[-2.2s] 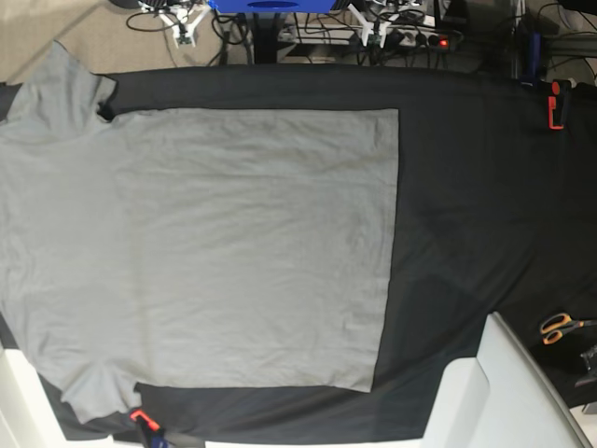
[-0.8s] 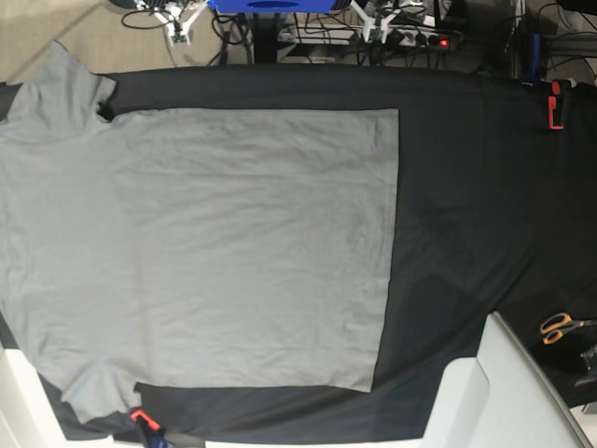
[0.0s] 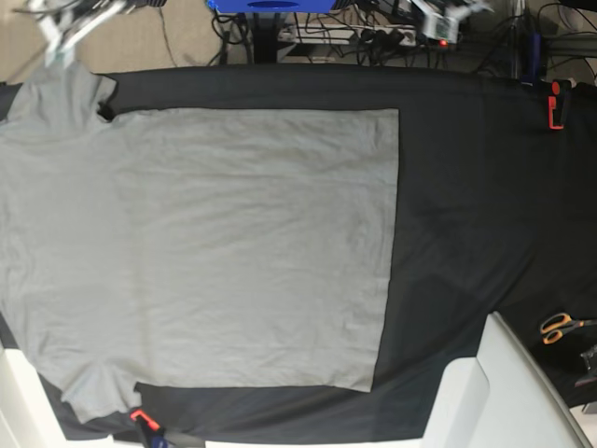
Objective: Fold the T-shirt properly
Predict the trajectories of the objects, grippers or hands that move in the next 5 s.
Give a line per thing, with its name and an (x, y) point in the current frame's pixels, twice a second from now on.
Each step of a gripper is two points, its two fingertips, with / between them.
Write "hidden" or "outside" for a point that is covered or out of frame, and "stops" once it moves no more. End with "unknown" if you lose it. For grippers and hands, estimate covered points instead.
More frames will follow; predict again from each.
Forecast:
robot's left gripper: (422, 34)/(422, 34) (462, 129)/(462, 129) (470, 122)/(438, 121) (469, 122)/(437, 121) (469, 130)/(437, 129) (450, 126)/(420, 129) (428, 108)/(402, 116) (403, 120)/(378, 128) (387, 126)/(378, 129) (370, 118)/(369, 118) (370, 154)/(369, 155)
robot's right gripper: (86, 30)/(85, 29) (35, 144)/outside (15, 140)/outside (16, 139)/outside (34, 136)/(18, 116) (37, 118)/(37, 117) (38, 115)/(37, 115) (38, 115)/(37, 114) (38, 115)/(37, 114) (32, 117)/(32, 117) (12, 155)/(11, 154)

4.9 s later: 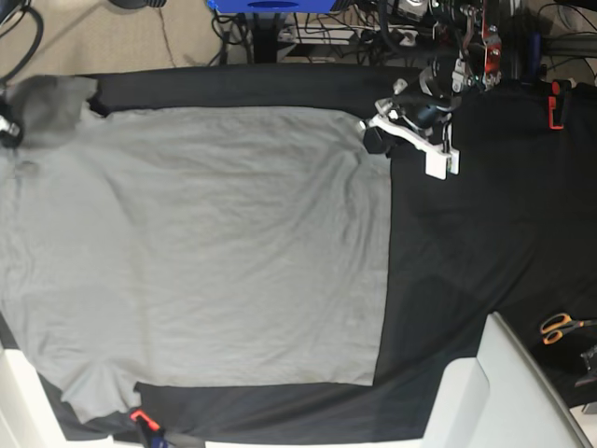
grey T-shirt: (180, 245) (177, 256) (178, 277) (180, 283) (182, 286) (183, 291) stops
robot's left gripper: (372, 149)/(370, 149) (369, 185)/(368, 186) (374, 230)/(373, 230) (376, 231)/(375, 232) (380, 239)/(379, 240) (381, 258)/(379, 259) (382, 256)/(381, 257) (408, 267)/(375, 292) (451, 222)/(409, 247) (472, 187)/(428, 206) (471, 189)/(427, 209)
robot's right gripper: (13, 148)/(12, 147) (16, 171)/(15, 170) (22, 211)/(21, 210) (41, 245)/(40, 245) (42, 260)/(41, 260) (32, 272)/(31, 272) (42, 277)/(41, 277) (35, 298)/(8, 275) (63, 217)/(46, 196) (79, 222)/(66, 200) (77, 205)/(76, 204)

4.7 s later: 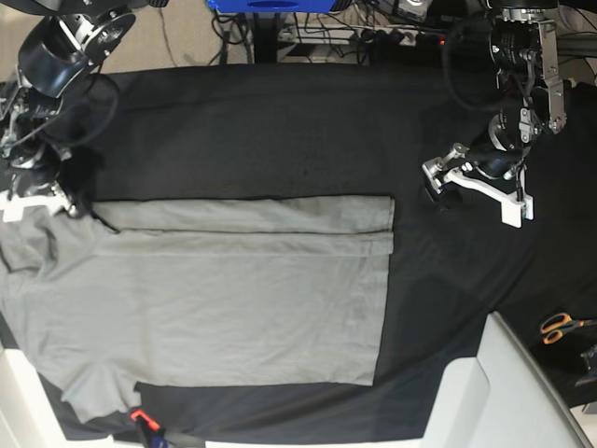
robot's left gripper: (471, 188)/(427, 208) (471, 189)/(427, 209) (471, 189)/(427, 209) (468, 186)/(424, 206) (443, 184)/(401, 207) (412, 164)/(412, 164) (416, 156)/(394, 179) stops
robot's right gripper: (78, 219)/(68, 202) (80, 212)/(79, 211) (89, 266)/(88, 266) (113, 328)/(77, 314) (32, 291)/(6, 271) outside outside outside outside outside outside

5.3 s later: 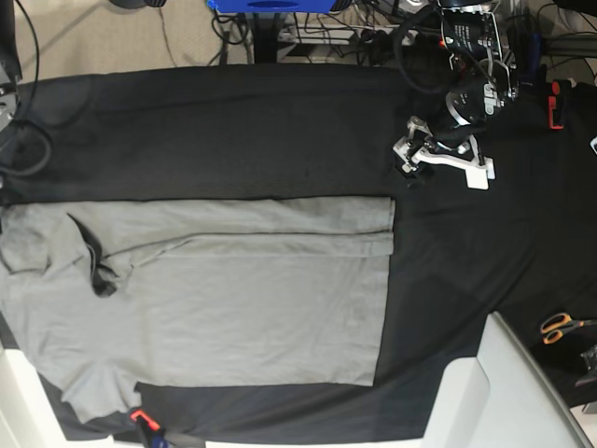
grey T-shirt: (183, 292) (183, 292) (183, 292) (183, 292) (183, 292) (183, 292) (183, 292) (182, 292) (181, 292) (183, 275) (185, 258)
robot's left gripper: (417, 156)/(394, 178) (417, 156)/(394, 178) (416, 156)/(394, 178) (417, 156)/(394, 179) (417, 156)/(394, 179) (400, 162)/(379, 187) (398, 168)/(375, 194) (400, 189)/(377, 216) (385, 212)/(364, 239) (364, 223)/(352, 241) (349, 210)/(348, 210)
robot's right gripper: outside outside outside (1, 229)/(2, 204) (14, 240)/(14, 224) (20, 225)/(20, 224) (19, 221)/(19, 220) (17, 217)/(17, 216) (16, 216)/(16, 215) (16, 216)/(16, 216) outside

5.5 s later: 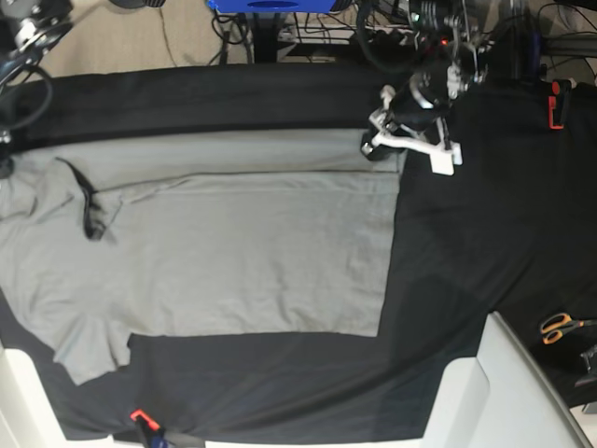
grey T-shirt: (188, 241) (203, 210) (208, 195) stops
robot's left gripper: (371, 156)/(370, 157) (396, 120)/(396, 120) (412, 110)/(412, 110) (412, 108)/(412, 109) (474, 97)/(440, 125) (541, 144)/(499, 165) (543, 141)/(501, 161) (541, 132)/(499, 152) (537, 127)/(496, 147) stops
robot's right gripper: outside (18, 144)/(17, 143) (30, 116)/(30, 115) (32, 113)/(32, 112) outside outside (28, 252)/(3, 232) (52, 269)/(27, 249) (6, 261)/outside (29, 256)/(4, 235) (15, 254)/(15, 254)

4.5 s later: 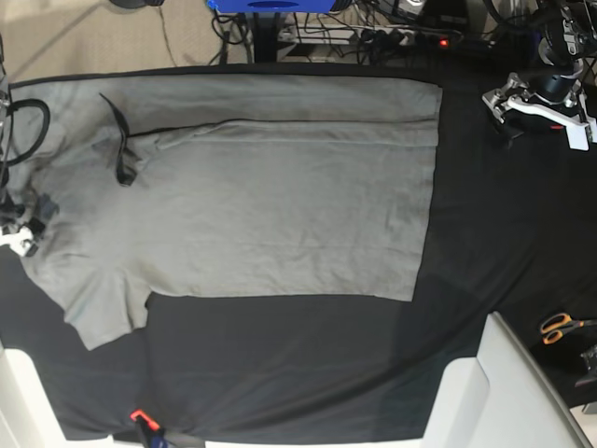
robot's left gripper: (537, 126)/(495, 147) (536, 125)/(495, 146) (531, 125)/(490, 146) (532, 127)/(491, 148) (532, 127)/(491, 148) (532, 127)/(491, 148) (530, 114)/(491, 136) (530, 125)/(492, 148) (496, 210)/(459, 233) (453, 230)/(413, 251) (422, 223)/(406, 232)
robot's right gripper: (29, 256)/(4, 235) (15, 254)/(15, 254) (16, 245)/(16, 245) (4, 226)/(4, 226) (21, 207)/(4, 196) (31, 289)/(7, 268) (62, 279)/(35, 260) (55, 278)/(49, 274) (47, 274)/(47, 274) (50, 268)/(50, 268) (49, 274)/(49, 273)

